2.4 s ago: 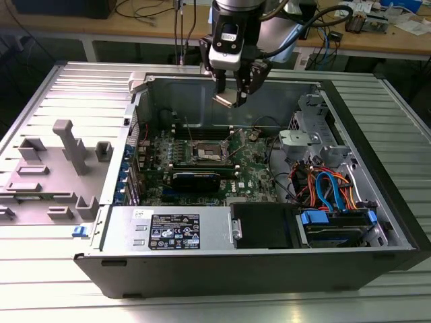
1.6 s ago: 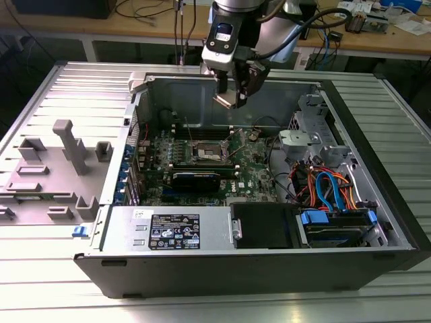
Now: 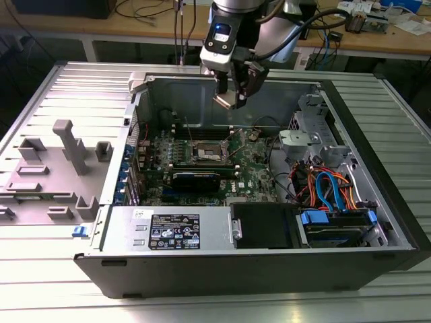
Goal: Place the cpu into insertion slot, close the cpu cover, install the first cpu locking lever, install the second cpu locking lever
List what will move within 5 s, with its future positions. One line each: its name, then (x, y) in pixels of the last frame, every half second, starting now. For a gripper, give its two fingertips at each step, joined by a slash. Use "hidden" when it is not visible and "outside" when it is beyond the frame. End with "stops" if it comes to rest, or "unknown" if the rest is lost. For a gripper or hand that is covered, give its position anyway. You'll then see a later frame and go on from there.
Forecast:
gripper: (237, 106)/(222, 94) (236, 107)/(222, 95) (235, 108)/(223, 96) (233, 111)/(223, 97) (232, 112)/(223, 98) stops

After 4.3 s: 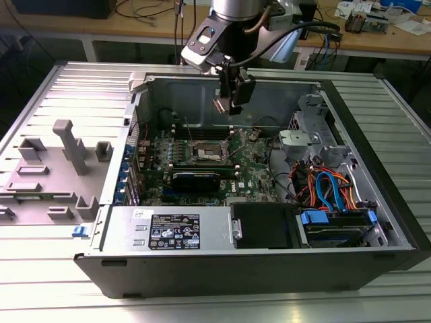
silver CPU chip: (228, 105) (228, 106) (228, 106) (228, 107) (228, 107) (228, 107) (227, 110) (225, 113) (224, 114) stops
gripper: (231, 113)/(224, 99) (231, 114)/(225, 99) (230, 115)/(226, 100) (230, 115)/(226, 100) (230, 115)/(226, 100) (229, 116)/(227, 101) (228, 118)/(227, 103) (224, 121)/(223, 107) stops

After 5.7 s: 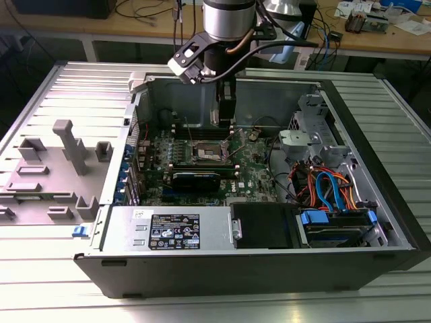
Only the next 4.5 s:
silver CPU chip: (223, 118) (223, 118) (223, 119) (223, 120) (222, 120) (222, 120) (222, 120) (219, 124) (215, 128) (213, 130)
gripper: (222, 126)/(222, 111) (222, 127)/(221, 112) (222, 128)/(221, 114) (222, 128)/(221, 114) (221, 129)/(221, 114) (221, 129)/(221, 114) (221, 129)/(221, 114) (218, 132)/(218, 117) (214, 136)/(213, 121) (213, 137)/(212, 123)

